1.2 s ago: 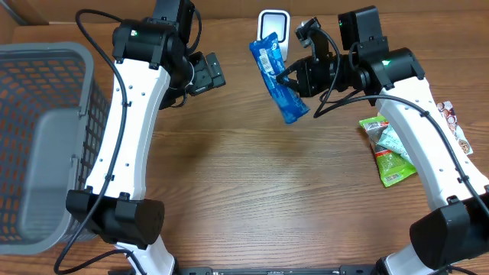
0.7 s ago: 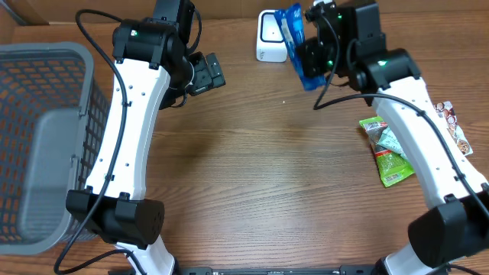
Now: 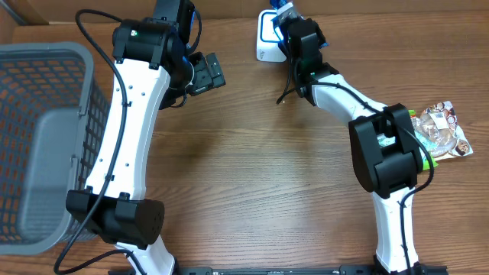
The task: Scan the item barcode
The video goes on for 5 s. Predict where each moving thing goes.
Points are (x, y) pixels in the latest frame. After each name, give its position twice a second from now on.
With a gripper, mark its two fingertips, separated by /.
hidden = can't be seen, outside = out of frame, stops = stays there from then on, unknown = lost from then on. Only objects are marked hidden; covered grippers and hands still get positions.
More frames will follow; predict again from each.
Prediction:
blue snack packet: (300, 21) (299, 15) (293, 17) (312, 30) (354, 53) (400, 92) (413, 137) (403, 145) stops
robot's left gripper: (178, 99)/(217, 83) (178, 99)/(217, 82) (178, 99)/(217, 82) (178, 99)/(217, 82) (178, 99)/(217, 83) (179, 99)/(218, 83) (186, 94)/(207, 87) (149, 77)/(198, 65) stops
robot's right gripper: (300, 22)/(301, 22) (300, 13)/(300, 13) (290, 16)/(290, 16) (290, 16)/(290, 15) (291, 42)/(292, 42) (445, 89)/(446, 89) (410, 115)/(425, 133) (397, 96)/(434, 107) (387, 137)/(436, 133) (387, 121)/(440, 112) (359, 156)/(401, 148)

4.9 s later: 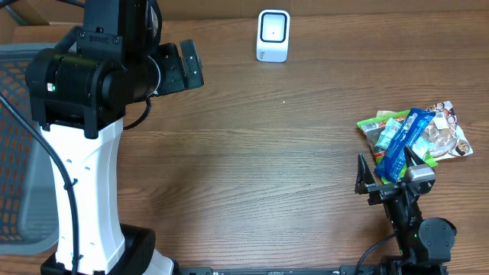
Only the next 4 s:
robot's left gripper: (147, 77)/(196, 65) (147, 77)/(196, 65) (147, 77)/(196, 65) (143, 49)/(195, 39) (123, 113)/(172, 117) (143, 155)/(186, 160) (145, 159)/(187, 163) stops
robot's right gripper: (360, 155)/(403, 147) (353, 159)/(393, 150) stops

